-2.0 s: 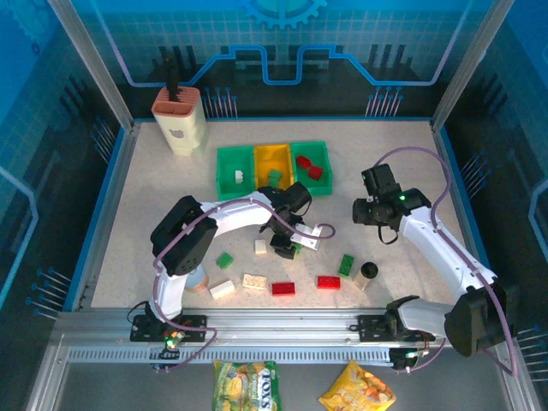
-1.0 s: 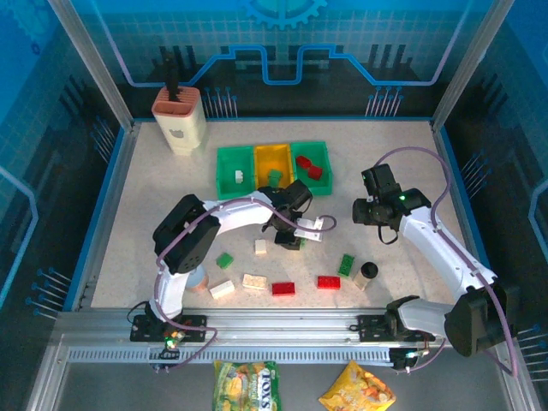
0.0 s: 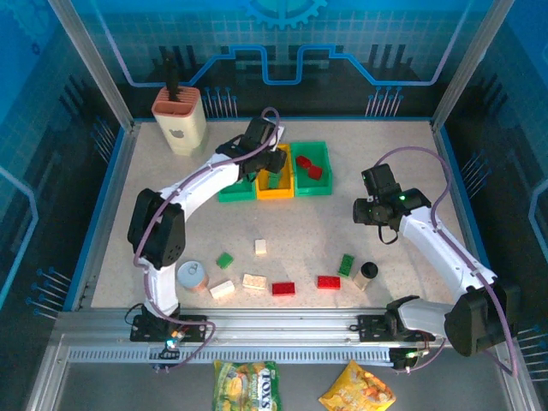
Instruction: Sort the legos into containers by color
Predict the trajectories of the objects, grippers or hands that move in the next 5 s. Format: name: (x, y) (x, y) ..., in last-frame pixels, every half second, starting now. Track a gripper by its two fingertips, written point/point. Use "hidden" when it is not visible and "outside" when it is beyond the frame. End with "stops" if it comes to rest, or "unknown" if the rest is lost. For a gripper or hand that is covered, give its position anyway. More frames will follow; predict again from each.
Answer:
long green lego brick: (346, 265) (346, 265) (346, 265) (346, 265) (346, 265) (346, 265) (346, 265) (346, 265) (345, 265) (337, 251) (315, 226)
robot's left gripper: (272, 156)/(280, 159) (268, 157)/(278, 158) (265, 160)/(276, 160) (265, 161)/(277, 161) (253, 162)/(267, 162) (220, 173)/(235, 174) (201, 185)/(217, 186) (197, 189)/(213, 191) (192, 195)/(207, 196) (191, 192)/(205, 193) (191, 190)/(206, 190)
robot's right gripper: (360, 213)/(376, 214) (360, 213)/(376, 214) (361, 213)/(376, 214) (361, 217)/(377, 217) (352, 233)/(368, 235) (341, 245)/(358, 249) (337, 250)/(356, 257) (338, 254)/(353, 261) (341, 257)/(351, 261) (342, 252)/(351, 256) (308, 217)/(317, 216)

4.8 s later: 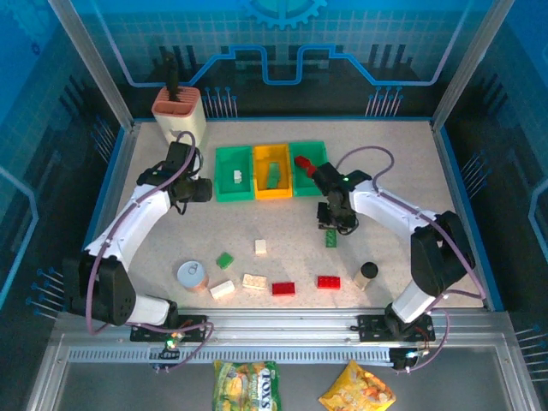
long green lego brick: (330, 237) (291, 210) (274, 182) (270, 178) (266, 177) stops
robot's left gripper: (191, 191)/(205, 191) (189, 194)/(204, 194) (189, 203)/(204, 203) (192, 197)/(206, 197) (193, 197)/(208, 197) (198, 203)/(212, 202) (212, 223)/(228, 222) (221, 248)/(238, 251) (218, 259)/(235, 263) (216, 257)/(231, 260) (211, 255)/(229, 258)
robot's right gripper: (327, 228)/(335, 229) (284, 203)/(292, 200) (268, 175)/(275, 174) (263, 160)/(270, 160) (260, 163)/(269, 164) (263, 158)/(274, 159) (272, 163)/(284, 164) (292, 171)/(303, 173) (294, 173)/(305, 175) stops

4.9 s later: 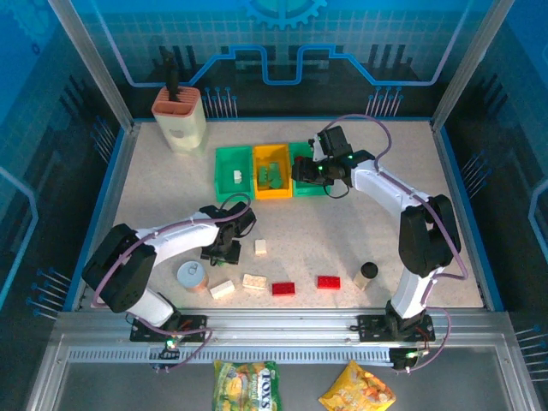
small green lego brick: (221, 259) (220, 259) (219, 259) (220, 259) (231, 231) (252, 191) (264, 172) (265, 174) (267, 175) stops
robot's left gripper: (212, 255)/(229, 259) (211, 254)/(228, 256) (215, 255)/(228, 255) (216, 254)/(227, 254) (227, 227)/(237, 226) (250, 182)/(260, 182) (267, 163)/(276, 161) (268, 166)/(277, 163) (271, 164)/(282, 159) (271, 165)/(281, 160) (262, 169)/(273, 164)
robot's right gripper: (294, 175)/(305, 177) (295, 178)/(306, 180) (296, 180)/(308, 182) (297, 179)/(309, 181) (314, 177)/(326, 180) (332, 180)/(344, 183) (344, 184)/(357, 187) (346, 188)/(359, 191) (347, 188)/(360, 191) (346, 188)/(359, 191) (332, 206)/(345, 207)

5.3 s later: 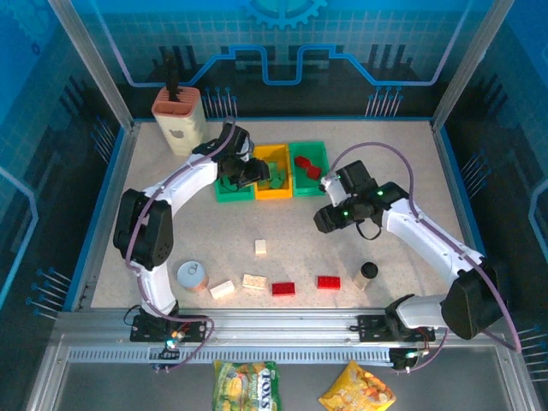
long red lego brick: (329, 283) (329, 283) (329, 283) (329, 283) hidden hidden hidden hidden (312, 187) (309, 184) (306, 181)
robot's left gripper: (254, 181)/(266, 177) (248, 184)/(261, 180) (244, 189)/(256, 186) (243, 190)/(255, 187) (243, 190)/(255, 187) (242, 190)/(254, 187) (236, 192)/(248, 189) (223, 192)/(236, 189) (216, 196)/(230, 194) stops
robot's right gripper: (319, 222)/(333, 215) (313, 258)/(319, 239) (328, 285)/(327, 264) (332, 292)/(329, 272) (331, 292)/(330, 277) (326, 287)/(325, 277) (321, 277)/(321, 268) (310, 232)/(314, 226) (309, 192)/(316, 190) (304, 172)/(310, 171) (300, 172)/(307, 172)

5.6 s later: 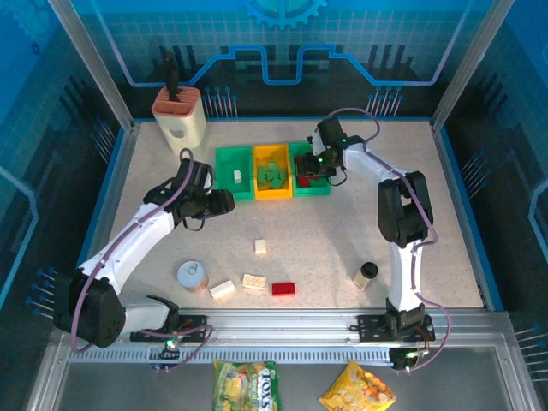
small white lego brick: (260, 247) (260, 247) (260, 247) (260, 247) (260, 247) (260, 245) (255, 232) hidden hidden hidden (239, 186)
robot's left gripper: (216, 208)/(230, 204) (227, 219)/(241, 216) (243, 236)/(258, 235) (253, 243)/(269, 242) (254, 249)/(267, 249) (256, 247)/(266, 247) (246, 228)/(257, 228) (228, 201)/(239, 199) (226, 180)/(236, 179) (232, 187)/(242, 186) (232, 185)/(244, 184)
robot's right gripper: (300, 173)/(310, 173) (304, 171)/(315, 171) (312, 180)/(324, 180) (318, 187)/(329, 187) (320, 190)/(331, 190) (320, 190)/(331, 191) (321, 192)/(332, 192) (323, 192)/(335, 192) (326, 191)/(338, 191) (327, 194)/(340, 193) (328, 196)/(341, 195)

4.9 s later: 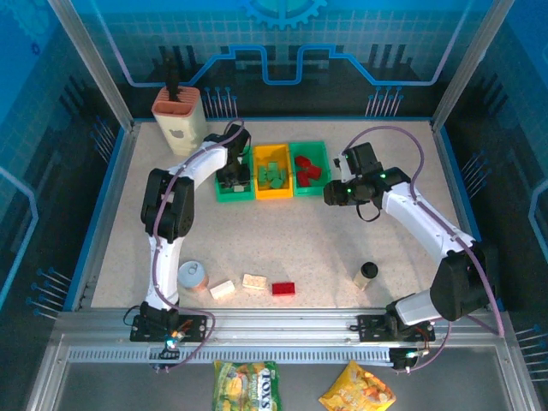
long white lego brick: (254, 282) (254, 282) (254, 282) (254, 282) (254, 282) (254, 282) (254, 281) (253, 275) (254, 268) stops
robot's left gripper: (232, 187)/(243, 185) (232, 184)/(244, 183) (228, 189)/(240, 187) (222, 187)/(235, 187) (203, 197)/(216, 195) (192, 206)/(206, 204) (191, 207)/(205, 204) (187, 214)/(201, 211) (184, 224)/(198, 221) stops
robot's right gripper: (328, 196)/(341, 195) (325, 198)/(338, 197) (306, 217)/(316, 211) (289, 248)/(294, 234) (267, 273)/(270, 257) (260, 289)/(263, 266) (258, 288)/(260, 272) (258, 286)/(259, 273) (248, 250)/(251, 240) (245, 238)/(249, 228) (254, 279)/(258, 258)

